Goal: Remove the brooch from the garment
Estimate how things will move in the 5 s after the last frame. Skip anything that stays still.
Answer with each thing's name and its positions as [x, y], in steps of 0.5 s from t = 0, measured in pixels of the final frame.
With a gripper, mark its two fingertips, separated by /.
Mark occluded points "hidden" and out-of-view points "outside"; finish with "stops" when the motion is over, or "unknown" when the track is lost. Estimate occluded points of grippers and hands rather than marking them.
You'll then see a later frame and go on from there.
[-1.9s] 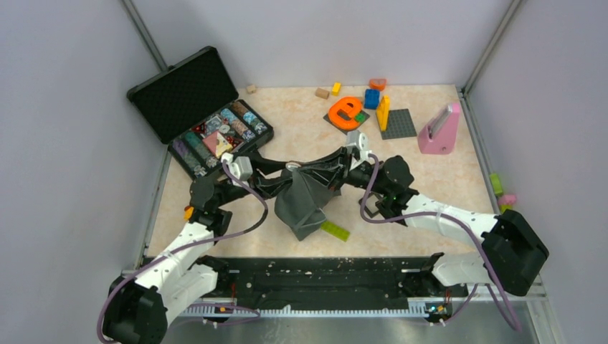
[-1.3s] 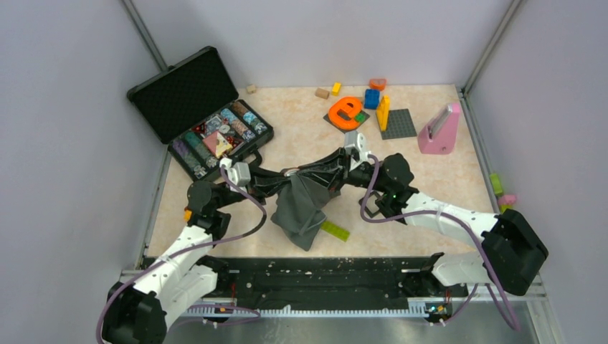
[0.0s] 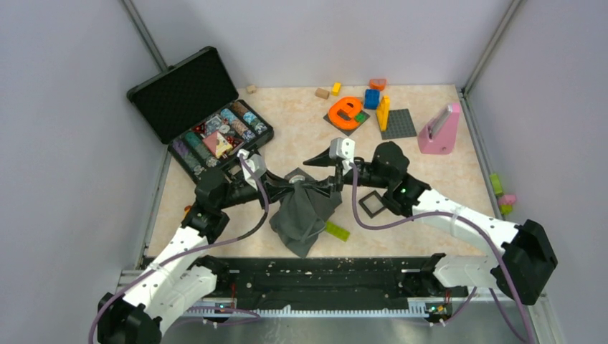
robot's right gripper: [300, 182]/[303, 164] [298, 184]/[299, 171] [296, 183]/[297, 175] [296, 181]/[296, 178] [295, 180]/[295, 177] [294, 179]/[294, 177] [294, 179]/[295, 177] [296, 184]/[298, 171] [302, 193]/[306, 169] [298, 189]/[304, 172] [300, 178]/[305, 161]

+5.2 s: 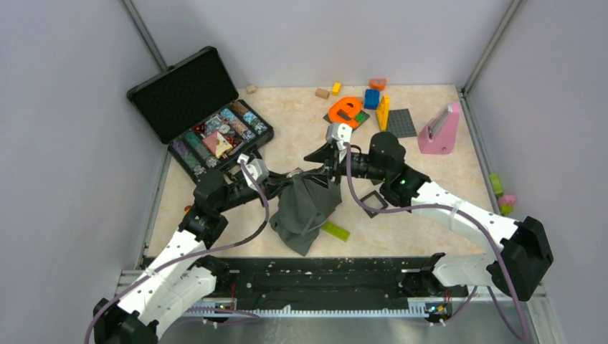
dark grey garment: [304, 211] [304, 212] [305, 211] [305, 212] [305, 213] [305, 213] [305, 213] [304, 212] [303, 210] [301, 212] [299, 185]
small round brooch: [294, 173] [295, 175] [298, 173] [300, 175] [301, 178] [301, 180] [302, 180] [299, 173] [296, 166] [289, 154] [266, 147]
robot's left gripper: [294, 178]/[294, 178] [296, 181]/[296, 181] [292, 175]/[297, 185] [290, 172]/[293, 179] [295, 173]/[298, 180] [299, 177]/[300, 182] [300, 179]/[300, 179] [298, 176]/[298, 176] [292, 167]/[292, 167] [288, 156]/[288, 156] [259, 143]/[259, 143]
robot's right gripper: [300, 173]/[303, 159] [297, 174]/[298, 167] [301, 172]/[301, 172] [305, 174]/[305, 174] [305, 176]/[305, 176] [304, 178]/[304, 178] [303, 179]/[303, 179] [306, 186]/[306, 164] [300, 185]/[304, 173] [290, 194]/[290, 193] [293, 158]/[293, 158]

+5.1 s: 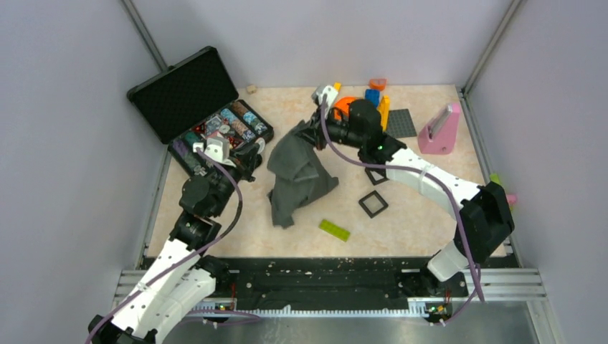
dark grey garment: [298, 175] [300, 156] stops
small round brooch: [259, 145] [267, 149] [279, 152] [281, 152] [280, 151] [280, 151] [279, 151] [278, 151] [277, 148] stops
robot's left gripper: [257, 144]/[257, 144] [260, 147]/[260, 147] [275, 150]/[275, 150] [274, 148]/[274, 148] [274, 147]/[274, 147] [273, 147]/[273, 147] [273, 149]/[273, 149] [273, 148]/[273, 148] stops
robot's right gripper: [293, 133]/[293, 133] [295, 146]/[313, 134] [300, 148]/[306, 150] [288, 151]/[290, 152] [283, 147]/[285, 148] [281, 148]/[281, 149] [280, 149]/[281, 149] [280, 148]/[280, 148] [279, 146]/[279, 146] [277, 143]/[278, 143] [276, 141]/[276, 141]

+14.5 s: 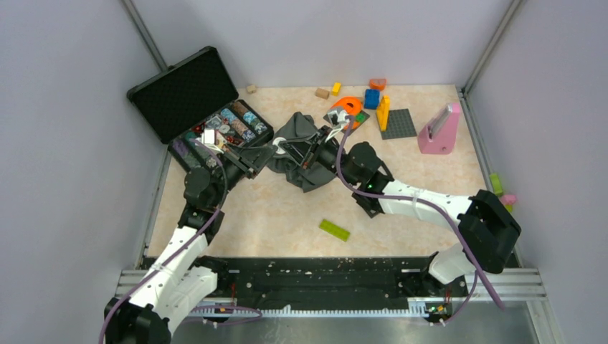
small round brooch: [279, 145] [279, 143] [282, 146] [280, 151] [285, 154] [295, 162] [296, 167] [297, 166] [302, 158] [308, 176] [302, 177]
robot's left gripper: [276, 146]/[276, 146] [276, 144]/[276, 144] [278, 147]/[278, 147] [275, 151]/[275, 151] [281, 157]/[281, 157] [290, 163]/[290, 163] [294, 168]/[294, 168] [294, 168]/[295, 169] [289, 166]/[300, 197] [292, 163]/[303, 194] [297, 167]/[306, 197]
robot's right gripper: [280, 142]/[281, 142] [280, 140]/[281, 139] [279, 145]/[285, 141] [295, 154]/[303, 152] [314, 154]/[321, 161] [306, 162]/[312, 171] [302, 161]/[306, 169] [301, 164]/[301, 164] [308, 156]/[308, 156] [312, 172]/[313, 172] [306, 175]/[306, 175]

